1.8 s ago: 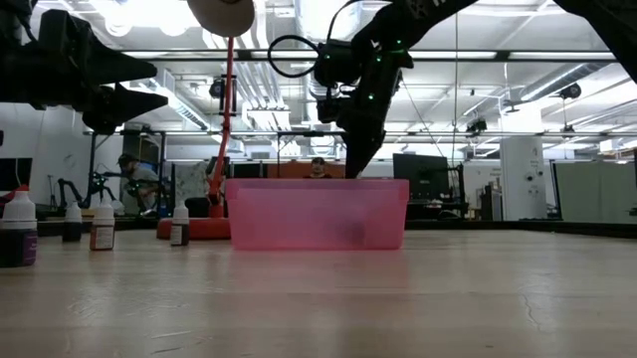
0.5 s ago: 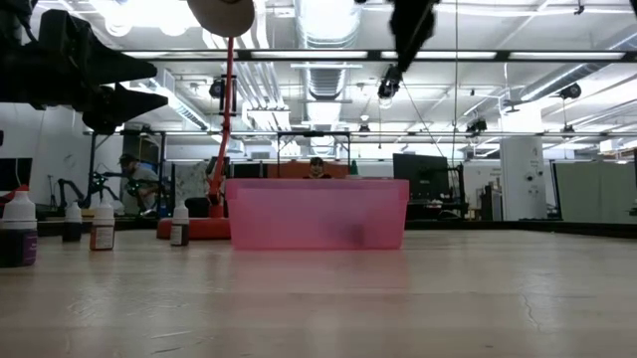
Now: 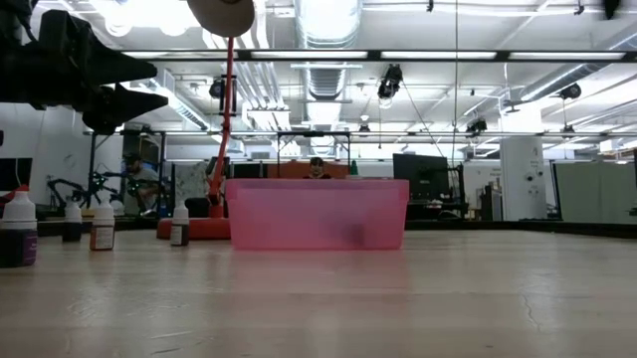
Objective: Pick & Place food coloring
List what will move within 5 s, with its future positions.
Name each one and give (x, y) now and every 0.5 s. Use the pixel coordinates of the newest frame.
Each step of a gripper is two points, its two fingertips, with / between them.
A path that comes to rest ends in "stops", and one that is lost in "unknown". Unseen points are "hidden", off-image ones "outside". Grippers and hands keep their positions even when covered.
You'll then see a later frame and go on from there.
yellow-capped food coloring bottle: hidden hidden hidden hidden hidden hidden hidden (506, 125) (467, 133) (403, 146) (362, 164)
robot's right gripper: outside/(605, 19) outside outside outside outside outside outside (571, 129)/(563, 137) (458, 109)/(459, 115) (393, 132)/(393, 135) (366, 157)/(366, 159)

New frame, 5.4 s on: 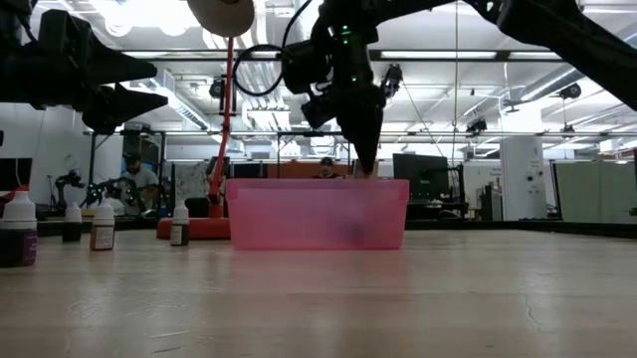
yellow-capped food coloring bottle: (364, 183) (359, 200) stops
robot's right gripper: (370, 173)/(369, 174) (364, 196)/(363, 196) (365, 199)/(364, 198) (356, 141)/(357, 144) (376, 89)/(371, 100) outside/(466, 47) outside/(499, 35) (505, 89)/(493, 113) (494, 122)/(492, 140) (494, 91)/(496, 106) (492, 105)/(497, 116)

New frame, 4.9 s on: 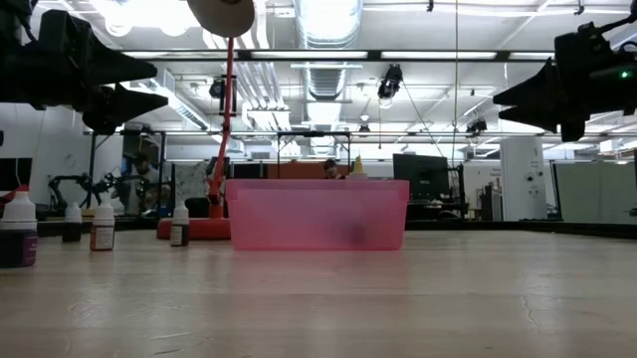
small dark bottle with white cap and label: (180, 224) (180, 224) (180, 224) (180, 224) (180, 224) (180, 224) (180, 224) (180, 224) (180, 224) (180, 224) (182, 206)
robot's left gripper: (163, 103)/(158, 80) (163, 103)/(158, 80) (164, 101)/(158, 68) (162, 82)/(157, 43) (198, 30)/outside (225, 31)/(236, 5) (167, 100)/(185, 93) (163, 177)/(194, 171) (178, 202)/(210, 202) (177, 219)/(209, 219) (181, 219)/(204, 220)

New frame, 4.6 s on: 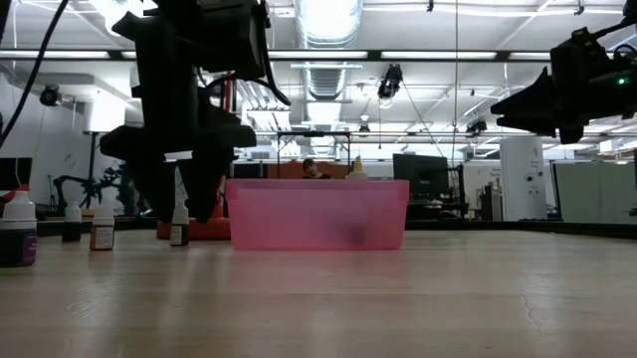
small dark bottle with white cap and label: (180, 224) (183, 201) (185, 179) (196, 163) (243, 173) (290, 183) (317, 194) (317, 208) (321, 223) stops
robot's left gripper: (178, 218)/(210, 219) (182, 219)/(201, 220) (187, 208)/(190, 208) (211, 140)/(215, 139) (271, 137)/(275, 136) (310, 170)/(313, 171) (318, 190)/(320, 191) (323, 199)/(324, 199) (318, 218)/(319, 219) stops

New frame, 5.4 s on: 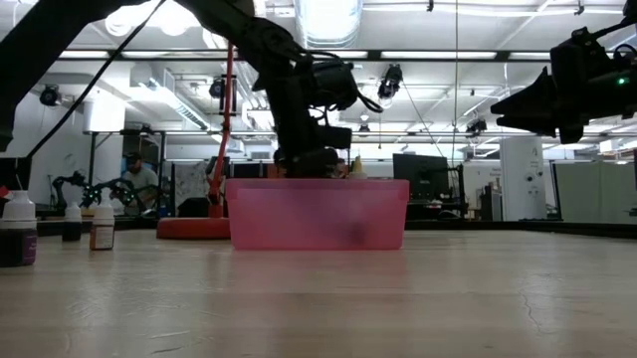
small dark bottle with white cap: (73, 222) (73, 222) (73, 222) (73, 222) (73, 222) (73, 222) (71, 222) (87, 210) (136, 176) (211, 128) (274, 138)
robot's left gripper: (316, 206)/(321, 210) (302, 143)/(310, 143) (207, 95)/(223, 94) (131, 115)/(151, 117) (90, 172)/(111, 176) (77, 214)/(100, 218) (72, 222)/(92, 225) (87, 221)/(91, 222) (152, 173)/(156, 172) (215, 129)/(219, 128) (286, 140)/(290, 139)

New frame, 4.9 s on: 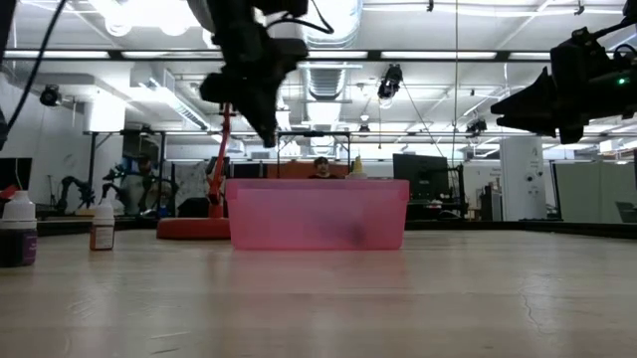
small dark bottle with white cap: (267, 129) (301, 170) (315, 200) (316, 216) (317, 222) stops
robot's left gripper: (275, 134)/(278, 133) (315, 179)/(318, 178) (326, 200)/(330, 199) (323, 213)/(326, 213) (322, 216)/(329, 216) (321, 216)/(328, 216) (299, 216)/(306, 217) (300, 171)/(309, 169) (234, 126)/(249, 120) (171, 136)/(183, 130) (119, 181)/(127, 181)

